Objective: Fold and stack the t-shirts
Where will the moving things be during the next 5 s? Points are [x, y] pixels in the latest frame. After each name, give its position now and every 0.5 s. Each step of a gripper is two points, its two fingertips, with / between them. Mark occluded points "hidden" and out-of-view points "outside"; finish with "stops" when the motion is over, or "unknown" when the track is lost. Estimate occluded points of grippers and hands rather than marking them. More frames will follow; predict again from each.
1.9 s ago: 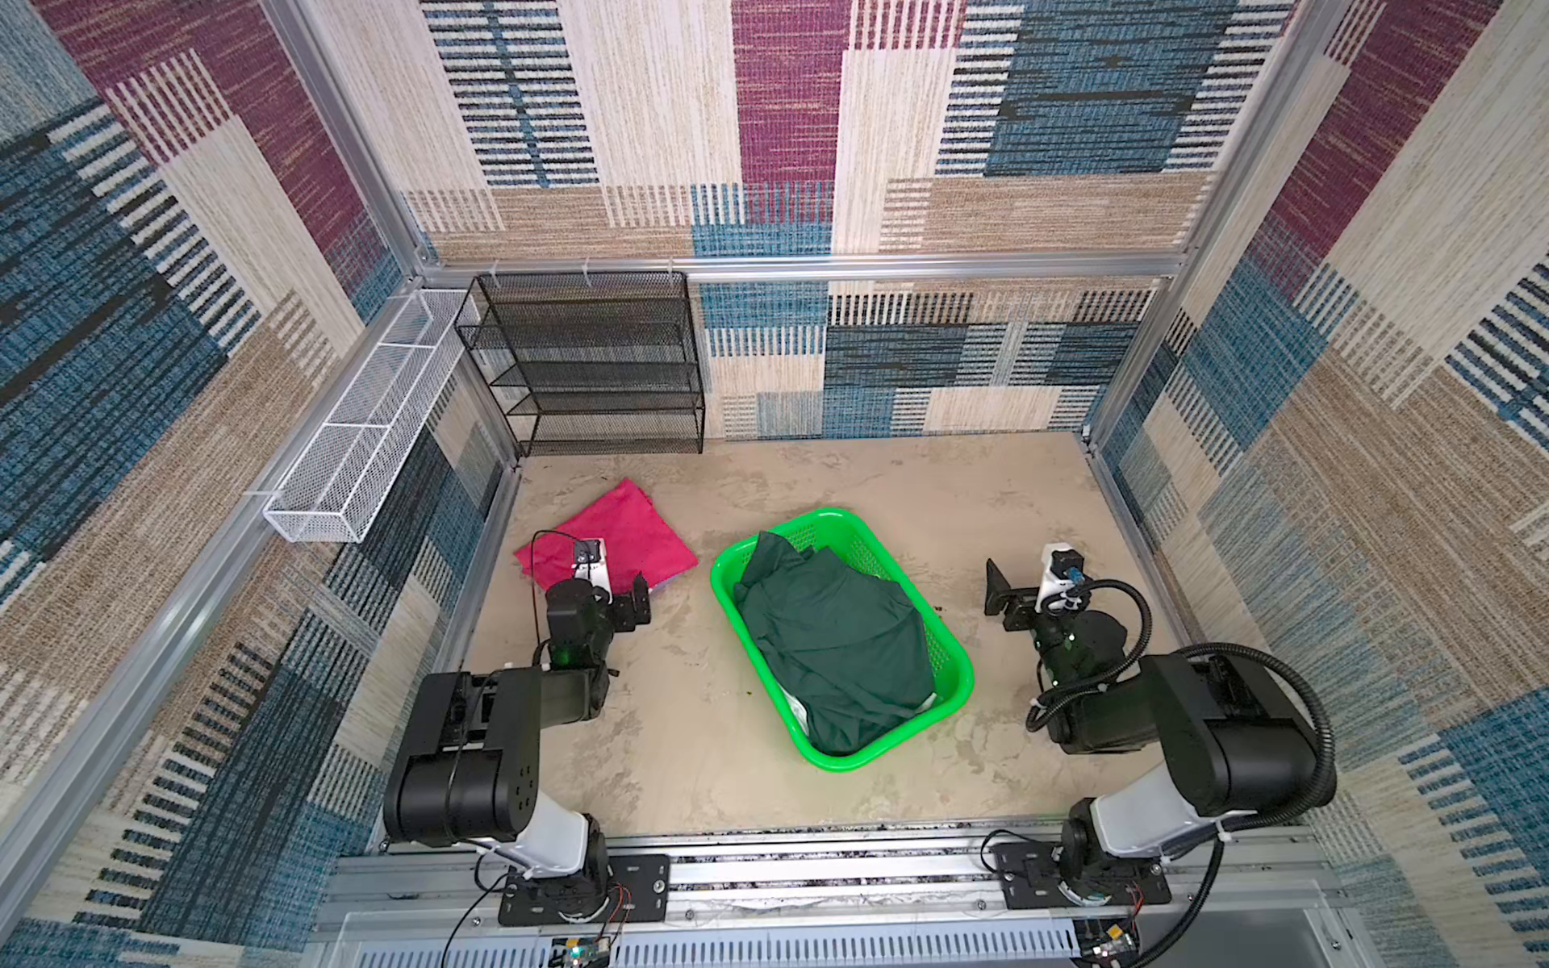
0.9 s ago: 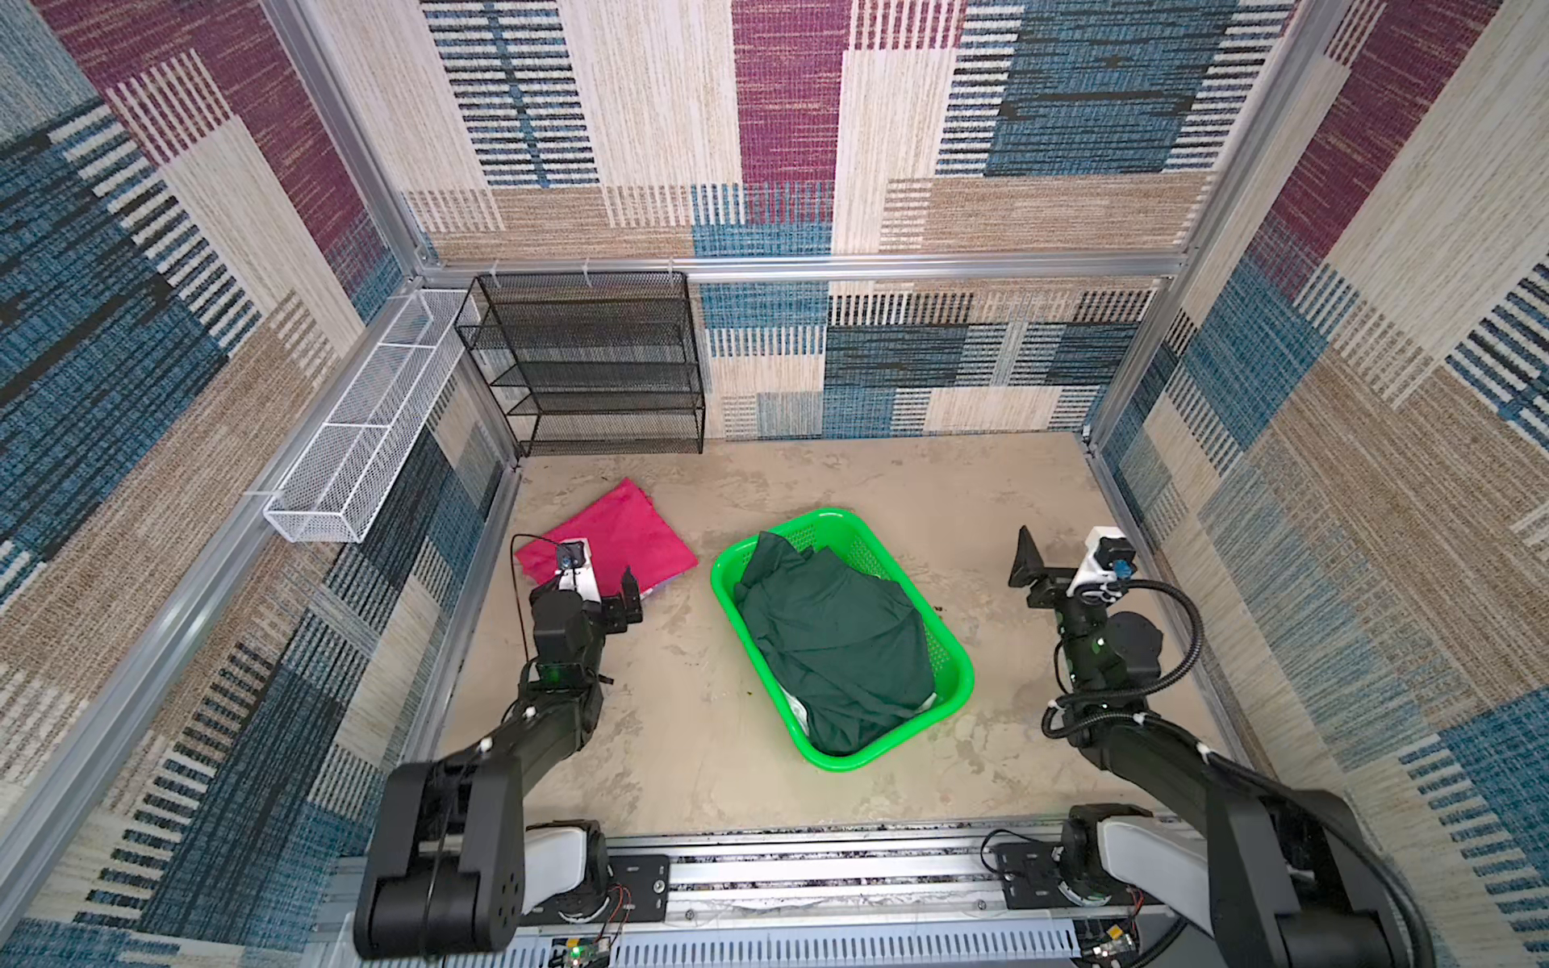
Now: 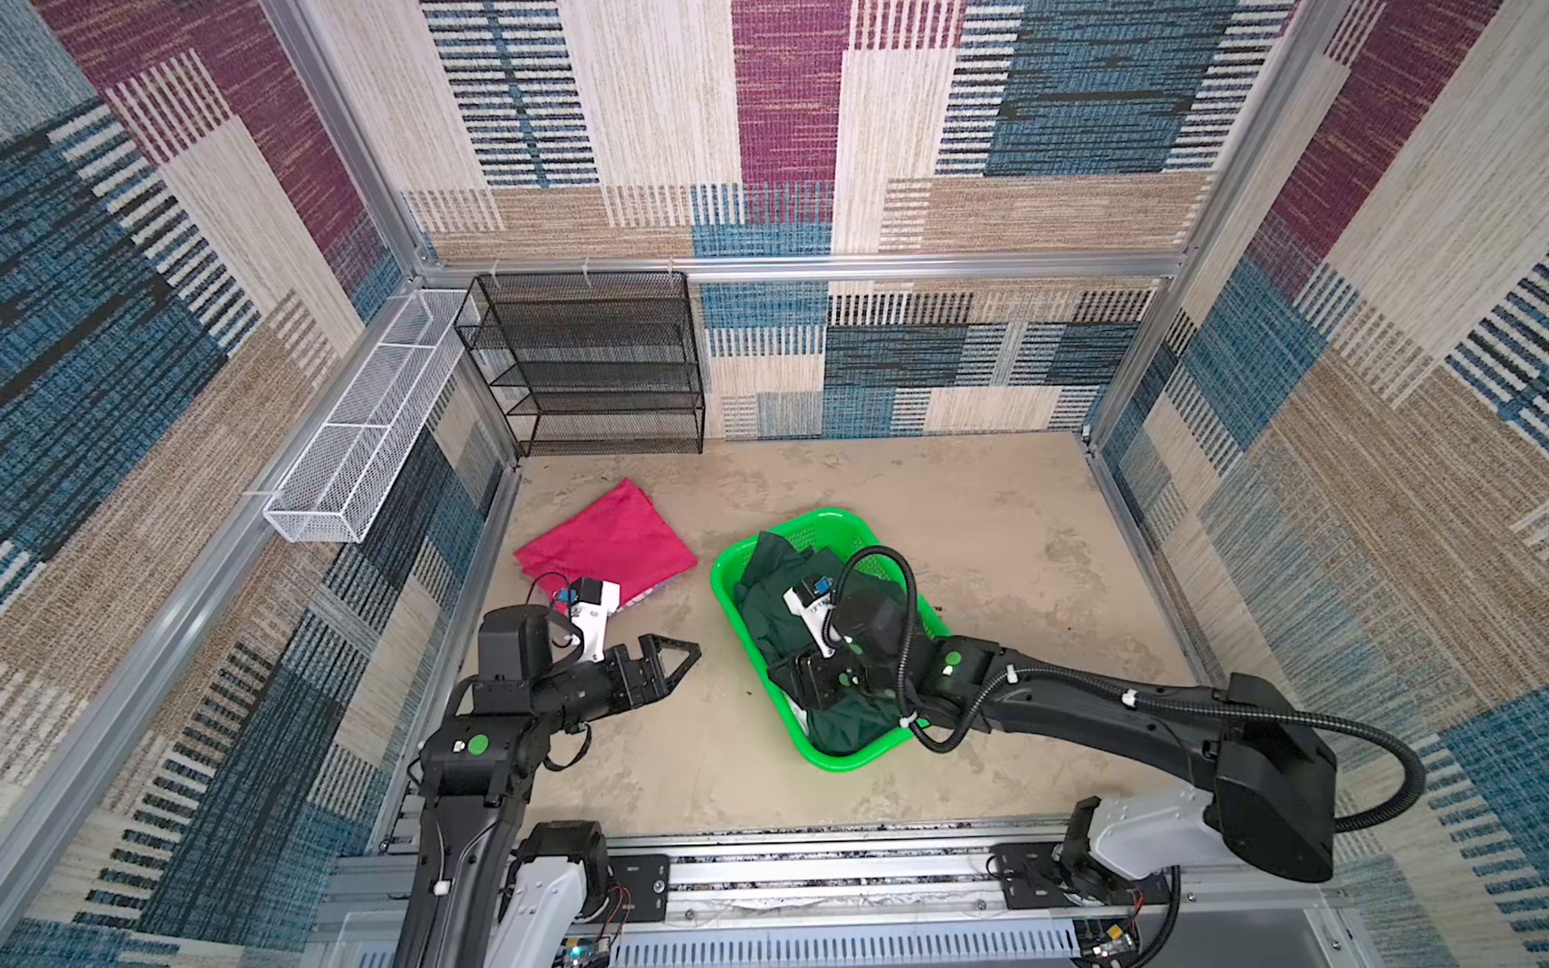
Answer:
green plastic basket: [840, 636] [855, 626] [875, 611] [1019, 544] [1058, 510] [1094, 479] [1091, 477] [1090, 477] [1089, 477] [1087, 483] [1085, 492]
dark green t-shirt: [835, 639] [848, 627] [865, 611] [1009, 542] [1047, 510] [1082, 482] stops
left gripper: [700, 646]/[700, 651] [704, 653]/[704, 658] [706, 647]/[706, 651] [743, 569]/[743, 574] [788, 542]/[788, 546] [828, 518]/[828, 523] stops
right gripper: [777, 668]/[796, 697] [778, 690]/[797, 710] [802, 697]/[812, 705] [941, 603]/[951, 610] [974, 566]/[984, 573] [1004, 532]/[1014, 540] [1009, 523]/[1020, 531] [1047, 506]/[1060, 520] [1068, 498]/[1080, 512] [1072, 492]/[1079, 502] [1077, 455]/[1081, 465]

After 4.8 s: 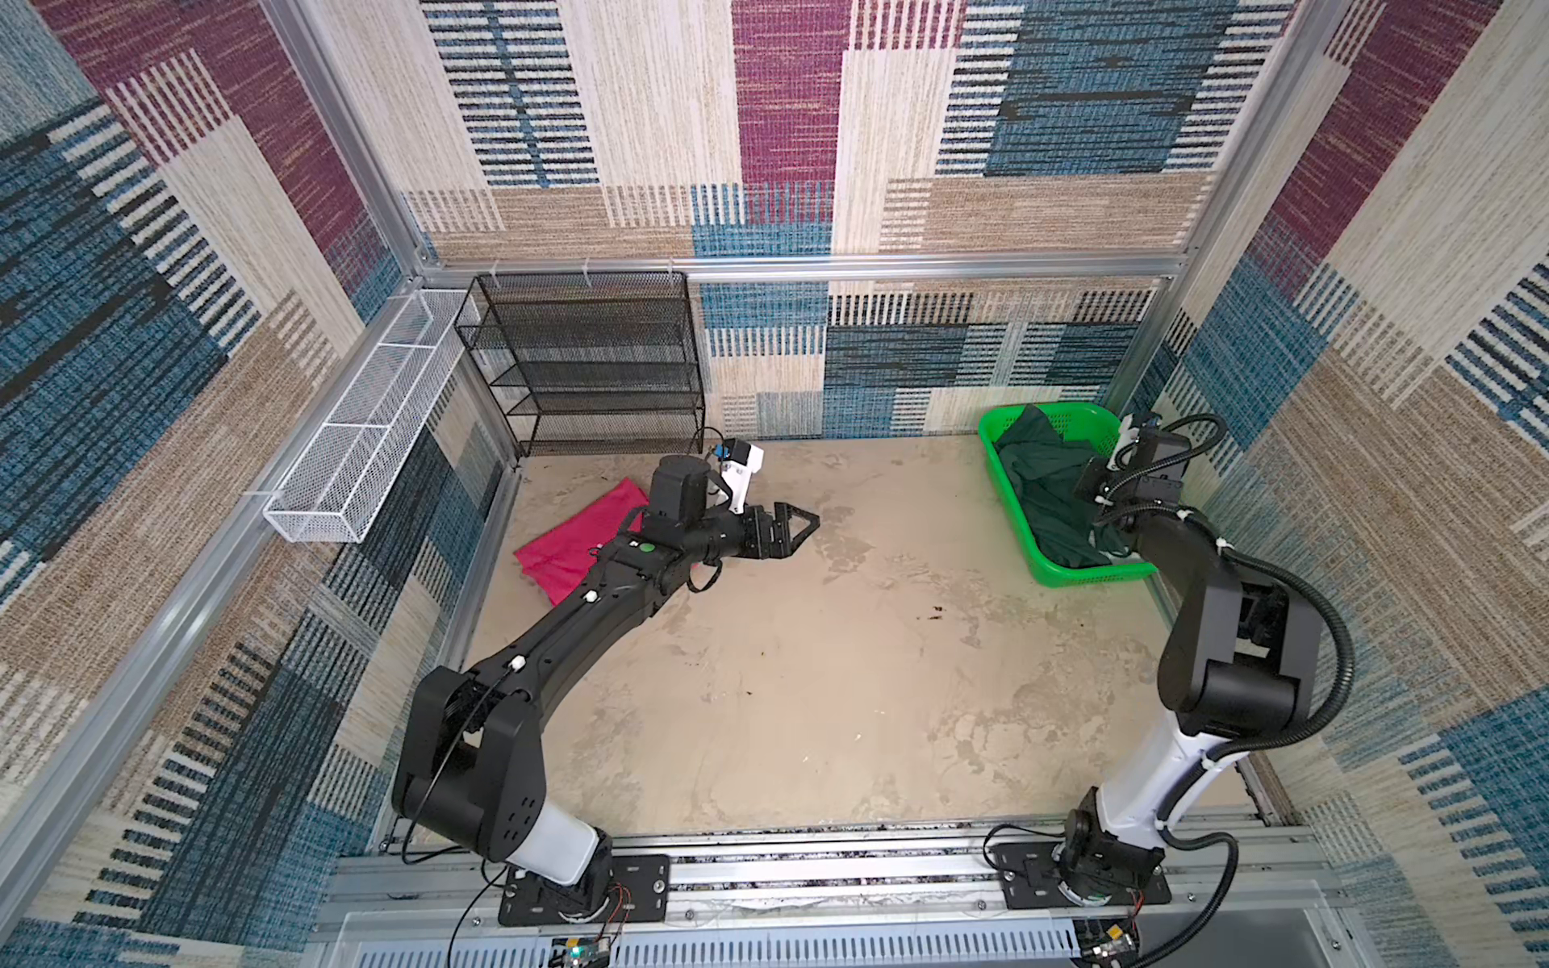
dark green t-shirt: [1072, 489] [1079, 486] [989, 555] [898, 624] [854, 648] [842, 642] [824, 633] [791, 634] [784, 634] [784, 634] [784, 615]
left gripper: [818, 518]/[818, 523] [821, 518]/[821, 523] [784, 560]/[785, 566] [748, 603]/[750, 609] [740, 629]/[740, 639] [750, 644]/[748, 659] [753, 661]/[748, 680] [727, 688]/[722, 707] [787, 771]/[769, 793] [777, 811]/[767, 818] [760, 755]/[753, 762]
right gripper: [1082, 479]/[1087, 489] [1070, 419]/[1072, 428] [988, 454]/[991, 463] [906, 489]/[909, 497] [866, 488]/[868, 495] [852, 462]/[855, 469] [832, 433]/[835, 440] [821, 442]/[841, 476] [902, 574]/[906, 603] [915, 586]/[917, 612] [917, 583]/[917, 600]

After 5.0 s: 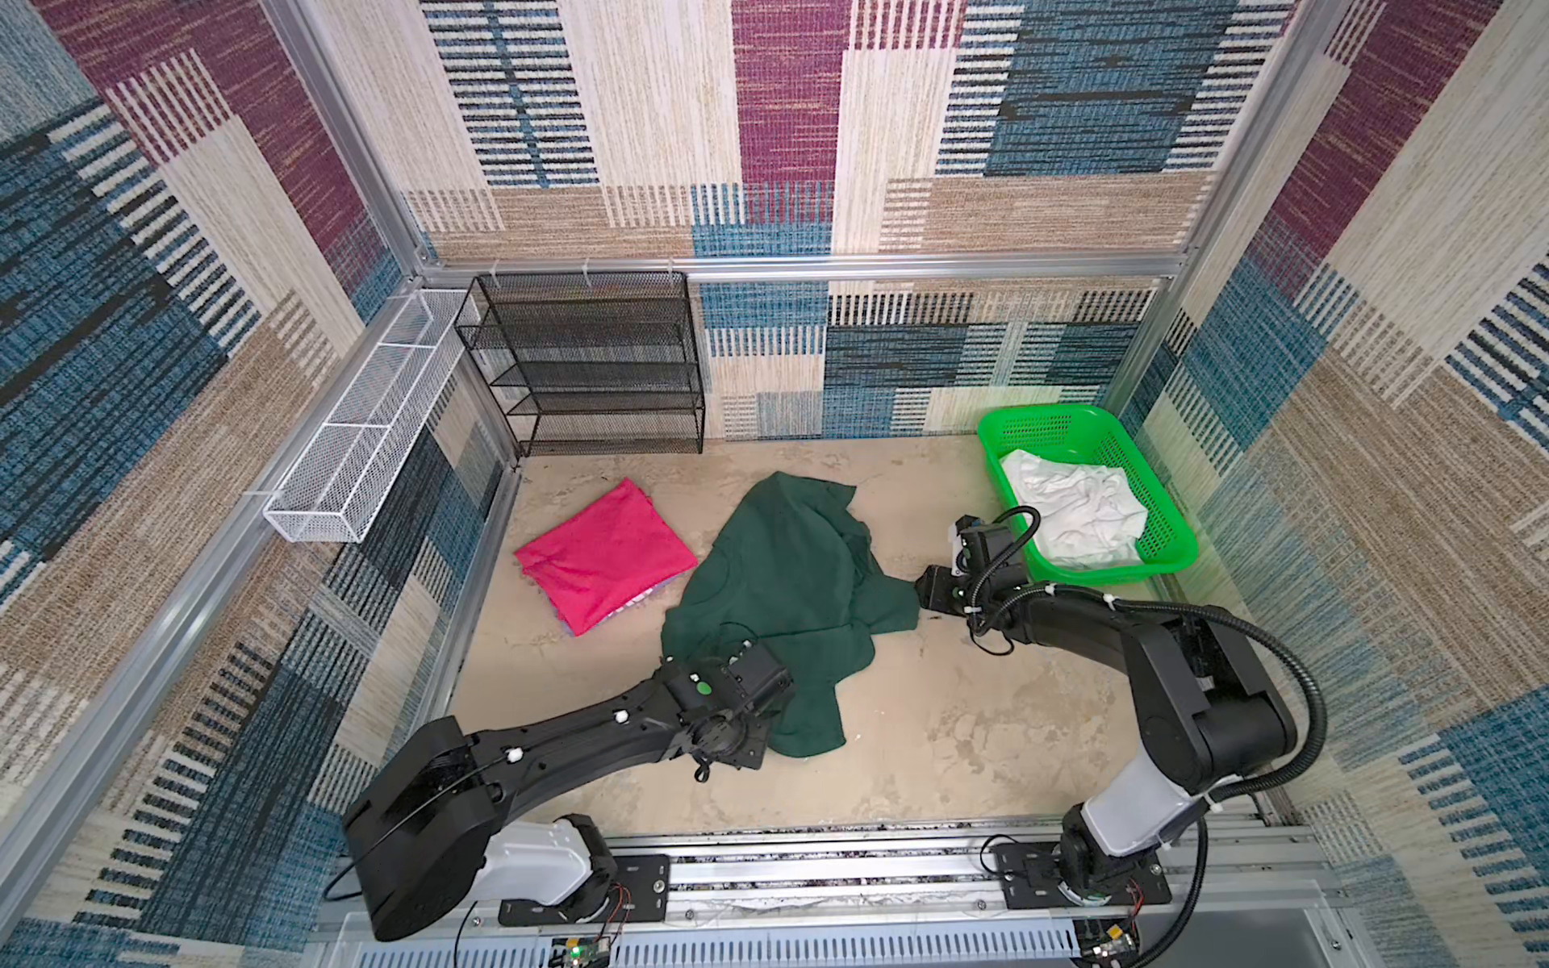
dark green t-shirt: [784, 615] [782, 612] [796, 583] [804, 576] [859, 503] [859, 509] [854, 530] [817, 648] [811, 690] [819, 672] [827, 652]
left gripper: [760, 755]/[753, 762] [746, 753]/[738, 760] [704, 668]/[700, 675] [641, 595]/[641, 605] [595, 385]/[598, 394] [414, 304]/[421, 311] [294, 242]/[305, 247] [549, 320]/[556, 327] [658, 513]/[666, 520] [699, 488]/[707, 494] [715, 454]/[736, 460]
right gripper: [917, 583]/[917, 600] [913, 578]/[915, 588] [939, 552]/[939, 561] [1000, 508]/[1000, 518] [1106, 351]/[1104, 363] [1310, 289]/[1305, 301] [1442, 250]/[1435, 262] [1137, 373]/[1133, 385] [1009, 533]/[1007, 543] [988, 489]/[986, 498] [966, 438]/[963, 454]

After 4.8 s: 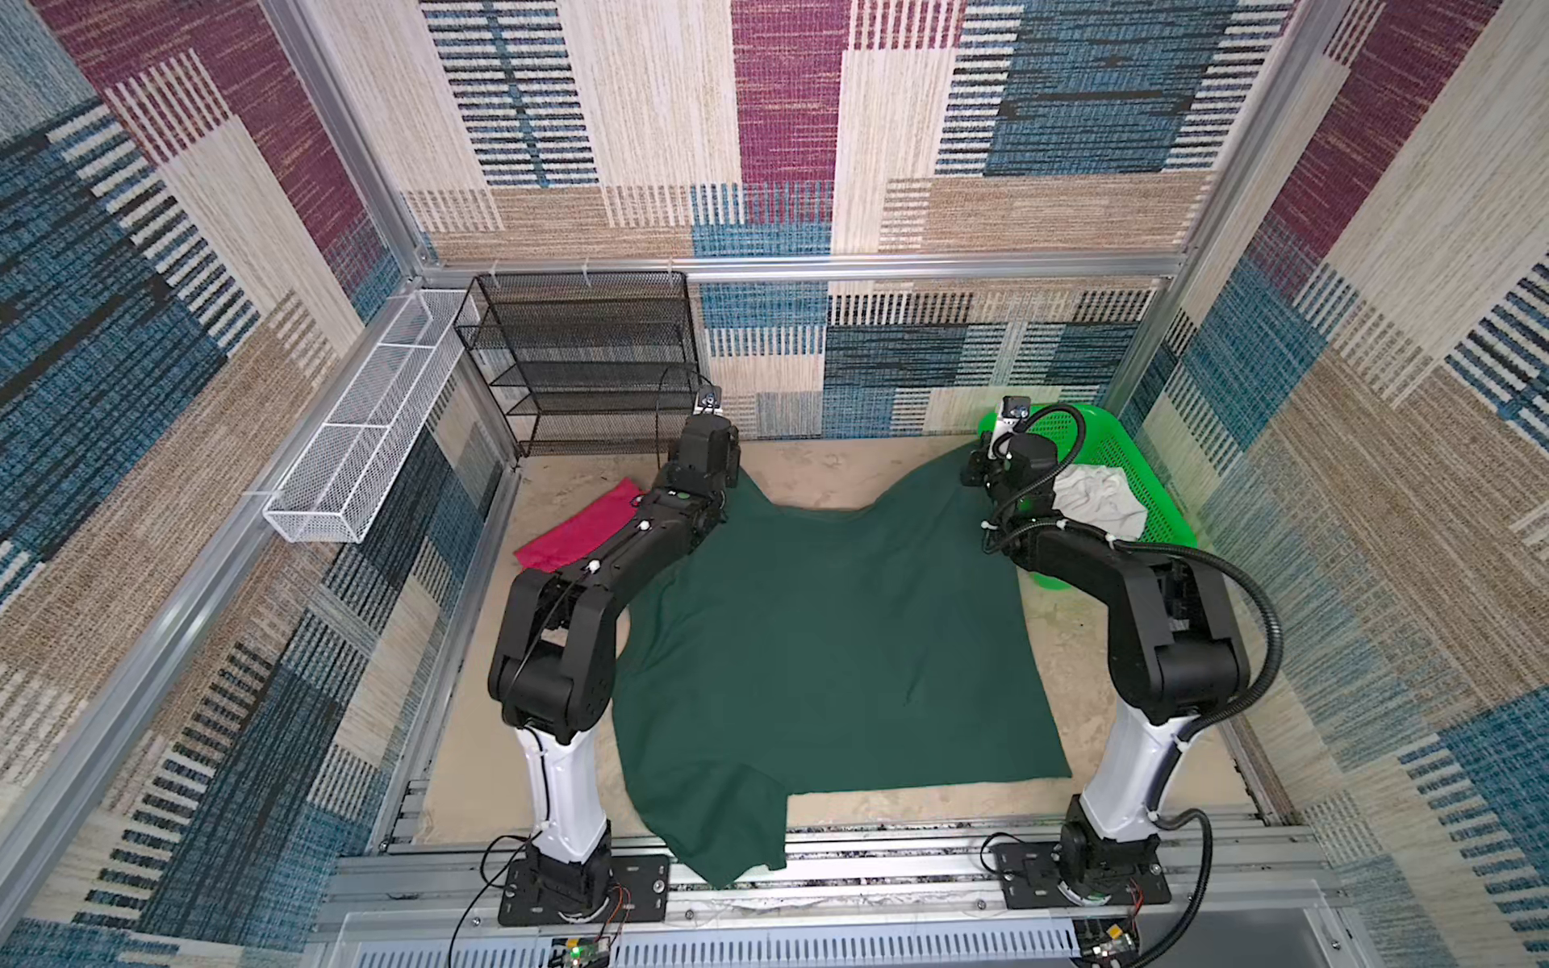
left gripper: [728, 460]/[736, 465] [689, 442]/[736, 450] [702, 474]/[743, 474] [736, 513]/[752, 508] [742, 519]/[754, 514] [747, 511]/[759, 506] [755, 488]/[767, 484] [751, 490]/[763, 485] [740, 515]/[752, 510] [740, 531]/[753, 526] [727, 588]/[741, 583]
right gripper: [973, 445]/[971, 455] [951, 424]/[949, 451] [903, 474]/[908, 506] [884, 570]/[888, 591] [878, 586]/[883, 605] [875, 591]/[880, 610] [874, 598]/[879, 618] [875, 603]/[879, 623] [880, 608]/[885, 627] stops

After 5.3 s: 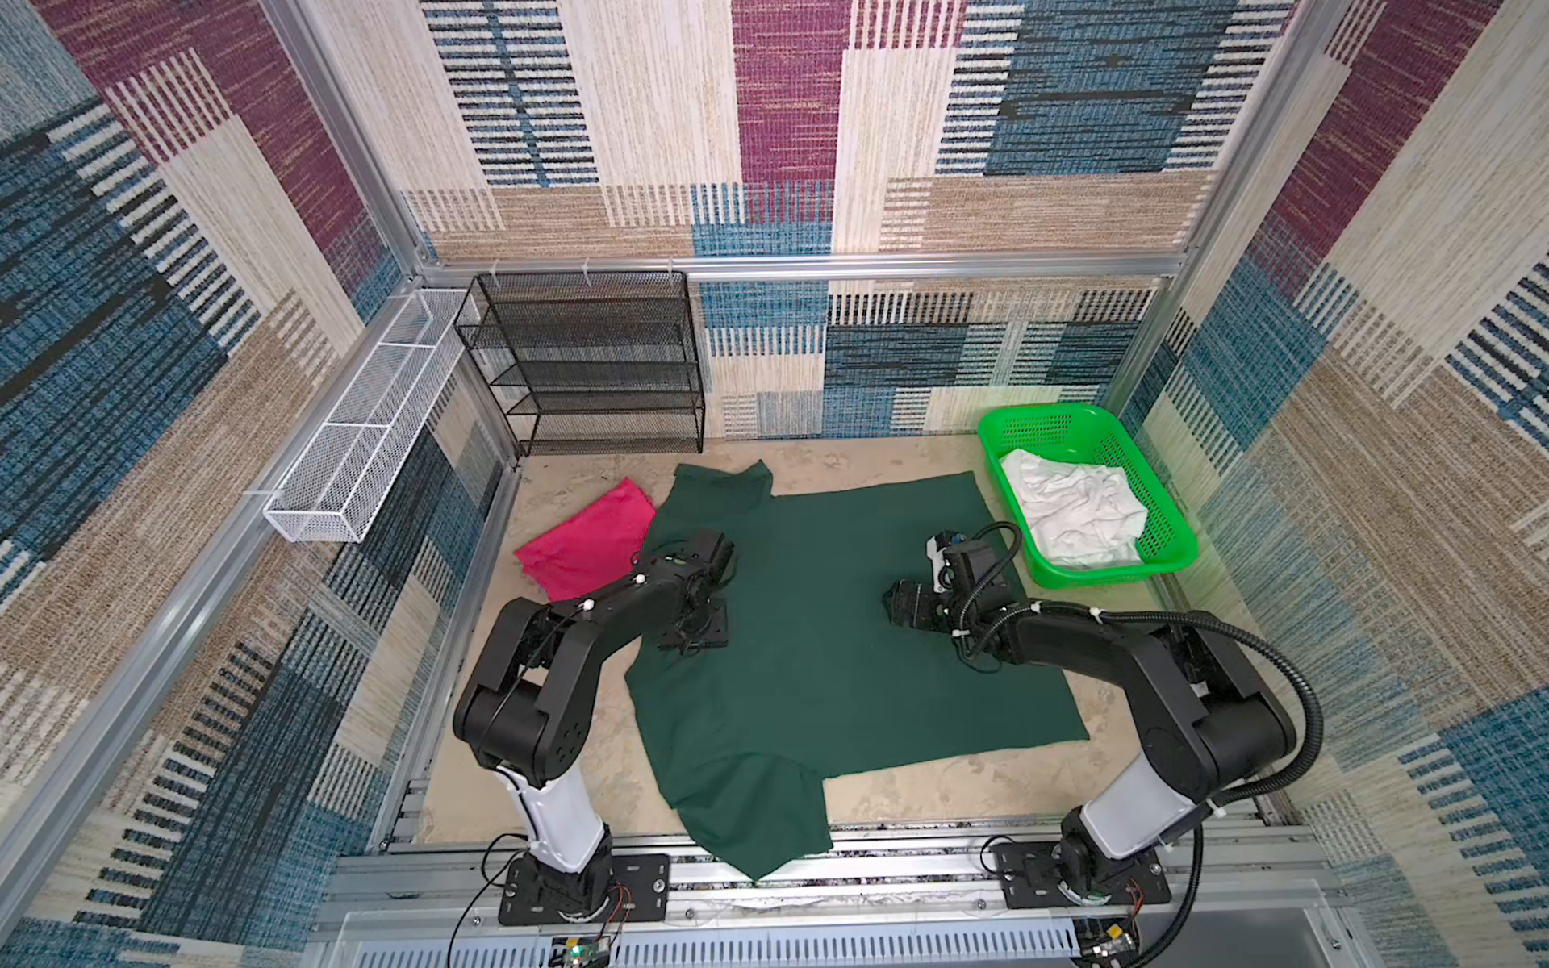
dark green t-shirt: [830, 649] [830, 627] [830, 627] [815, 662] [813, 685] stops
left gripper: [714, 646]/[728, 639] [731, 583]/[743, 576] [721, 668]/[736, 661] [701, 700]/[716, 693] [730, 613]/[745, 605] [731, 647]/[746, 640] [724, 645]/[739, 637] [742, 539]/[757, 532] [743, 501]/[758, 496] [733, 503]/[745, 498] [721, 499]/[731, 495]
right gripper: [883, 593]/[888, 612] [883, 581]/[888, 600] [895, 598]/[900, 617] [883, 635]/[887, 654] [897, 590]/[899, 609] [880, 587]/[885, 607] [882, 582]/[887, 602] [890, 565]/[895, 584] [892, 574]/[897, 594] [887, 578]/[892, 597] [903, 557]/[908, 576]

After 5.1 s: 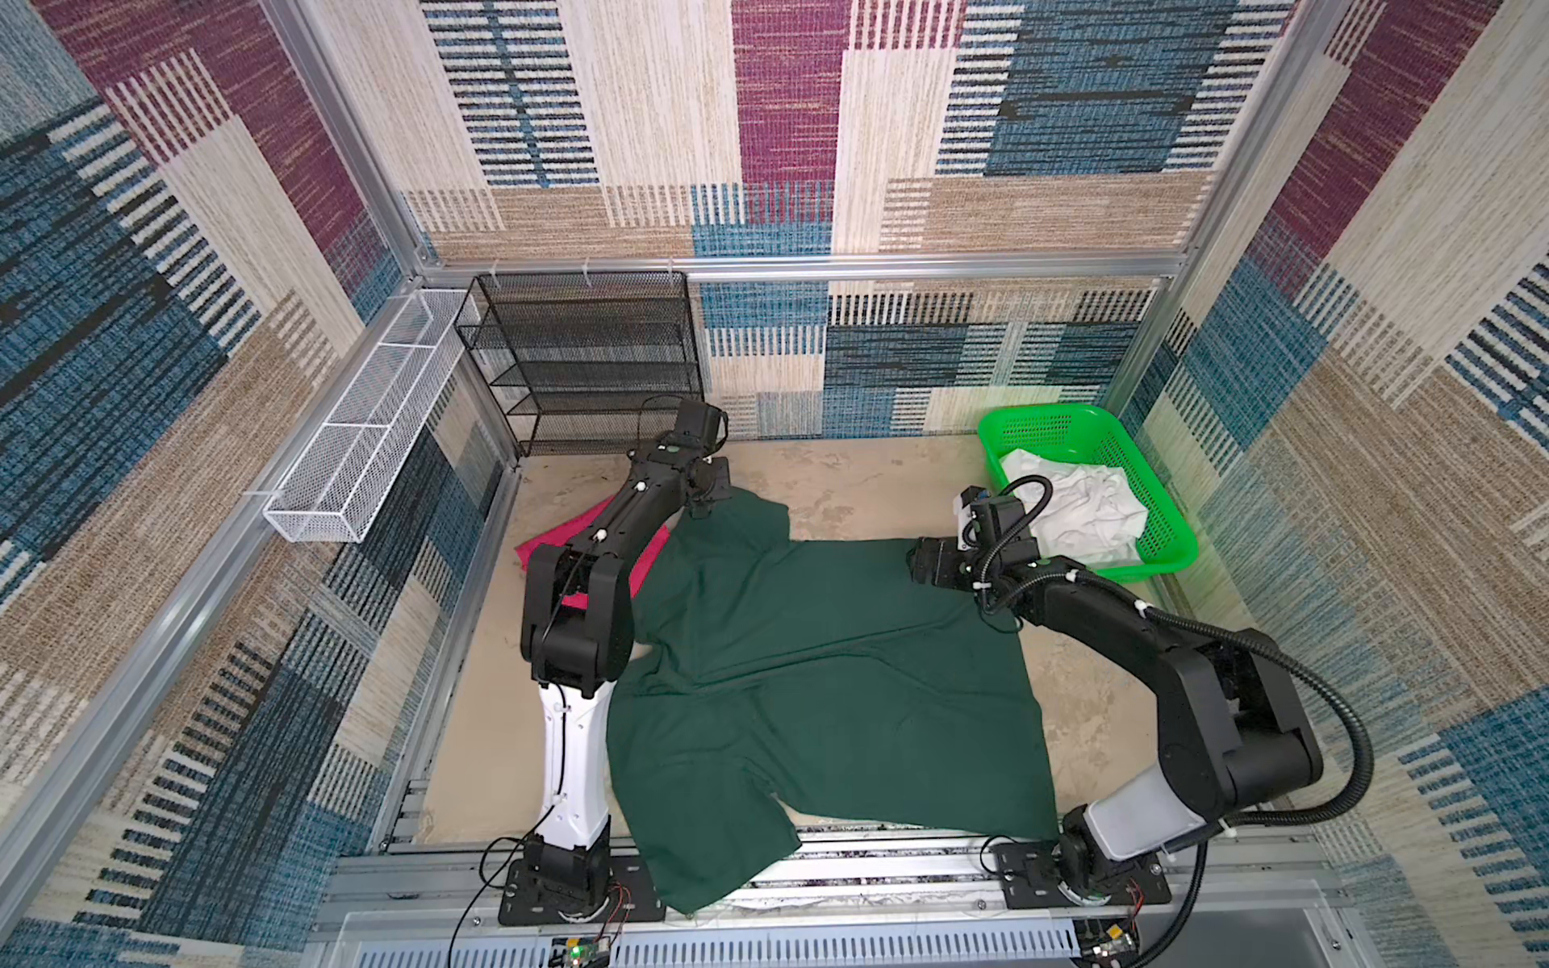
left gripper: [719, 499]/[728, 494] [665, 520]/[675, 515] [661, 520]/[671, 515] [665, 522]/[674, 517] [666, 517]/[675, 513] [666, 507]/[676, 503] [669, 488]/[679, 483] [666, 483]/[676, 478] [655, 522]/[664, 517] [646, 596]/[656, 588] [646, 670]/[656, 663]
right gripper: [908, 552]/[913, 571] [930, 534]/[933, 551] [935, 515]/[938, 526] [929, 509]/[932, 519] [931, 507]/[933, 517] [937, 503]/[940, 512] [956, 491]/[958, 501] [974, 493]/[976, 503] [984, 528]/[986, 537] [993, 561]/[995, 571] [1009, 574]/[1012, 583]

